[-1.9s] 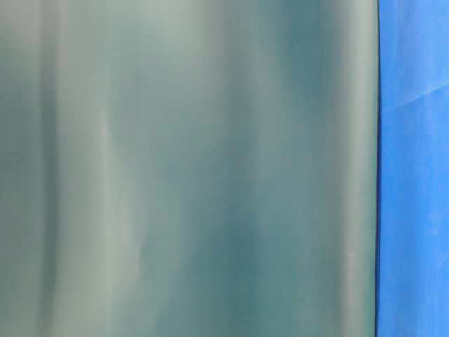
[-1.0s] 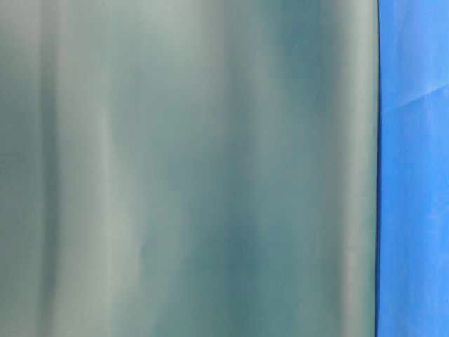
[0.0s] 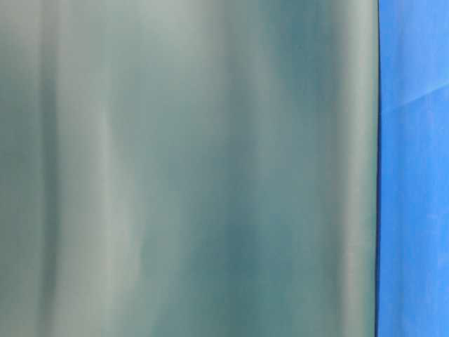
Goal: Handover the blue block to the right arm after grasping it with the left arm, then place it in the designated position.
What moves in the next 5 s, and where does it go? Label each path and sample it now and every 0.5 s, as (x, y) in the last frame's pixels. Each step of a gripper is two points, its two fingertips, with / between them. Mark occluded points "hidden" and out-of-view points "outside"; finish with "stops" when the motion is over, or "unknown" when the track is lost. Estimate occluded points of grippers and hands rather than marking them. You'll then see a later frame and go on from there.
robot's left gripper: outside (134, 251)/(104, 270) (142, 138)/(119, 125) (172, 127)/(155, 111) (223, 146)/(217, 135) (238, 148)/(237, 139) (238, 148)/(238, 140) (239, 148)/(238, 139) (282, 134)/(293, 124) (435, 128)/outside outside

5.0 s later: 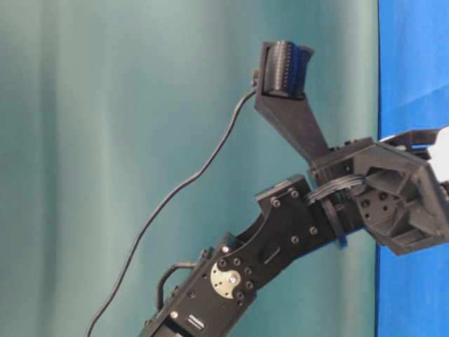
blue block: hidden hidden hidden hidden (340, 145) (242, 146) (213, 150) (210, 152) (203, 152) (191, 150) (169, 163)
robot's left gripper: outside outside outside outside (344, 133)/(359, 129) (229, 135)/(228, 132) (206, 142)/(202, 140) (207, 142)/(203, 140) (206, 142)/(202, 139) (205, 140)/(201, 137) (157, 155)/(146, 154)

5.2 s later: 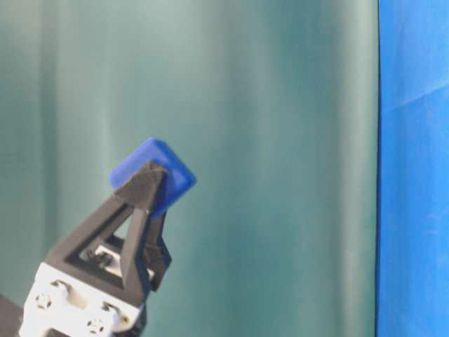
blue block: (152, 178) (148, 184) (149, 184) (147, 184) stops
robot's left gripper: (146, 171)/(132, 172) (141, 178)/(127, 180) (142, 178)/(128, 180) (141, 178)/(127, 180) (138, 177)/(123, 179) stops
robot's right gripper: outside outside outside outside outside outside outside outside outside (136, 52)/(43, 76) (131, 148)/(39, 166)

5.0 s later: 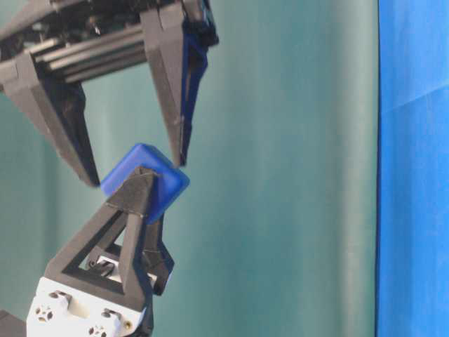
blue block: (145, 183) (137, 184) (137, 185) (139, 184) (140, 179) (141, 175) (130, 120) (124, 77) (125, 70) (128, 66) (134, 61)
robot's left gripper: (137, 177)/(122, 179) (133, 179)/(117, 181) (131, 180)/(114, 182) (131, 180)/(114, 182) (135, 178)/(98, 182) (137, 179)/(100, 183) (140, 188)/(105, 194) stops
robot's right gripper: (131, 147)/(39, 165) (129, 171)/(39, 187) (120, 176)/(66, 188) (123, 176)/(69, 188) (118, 178)/(75, 187) (118, 174)/(76, 184) (108, 97)/(66, 108) (103, 48)/(63, 62) (102, 47)/(64, 62) (84, 42)/(71, 60) (70, 42)/(87, 59)

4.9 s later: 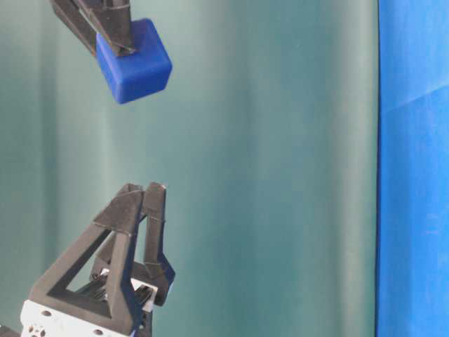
blue block: (134, 61) (133, 60) (138, 58) (148, 56) (164, 49) (204, 27) (228, 25) (255, 41) (344, 88) (427, 139) hidden
robot's right gripper: (72, 42)/(85, 60) (71, 43)/(89, 59) (78, 43)/(95, 59) (85, 43)/(101, 58) (102, 42)/(116, 56) (159, 19)/(169, 33) (161, 17)/(172, 31) (184, 32)/(193, 46) (279, 104)/(279, 115) (395, 168)/(386, 170) outside/(441, 191)

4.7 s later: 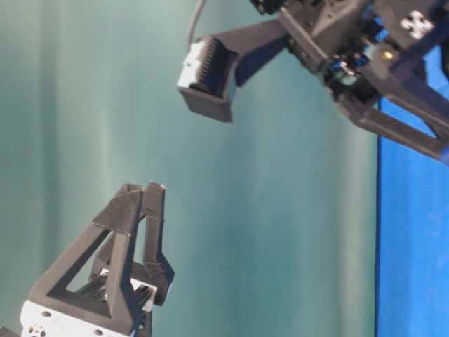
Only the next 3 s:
robot's right gripper: (427, 180)/(415, 181) outside/(441, 193) outside/(445, 192) outside/(438, 191) (417, 197)/(402, 187) (246, 145)/(265, 147) (137, 71)/(175, 86)

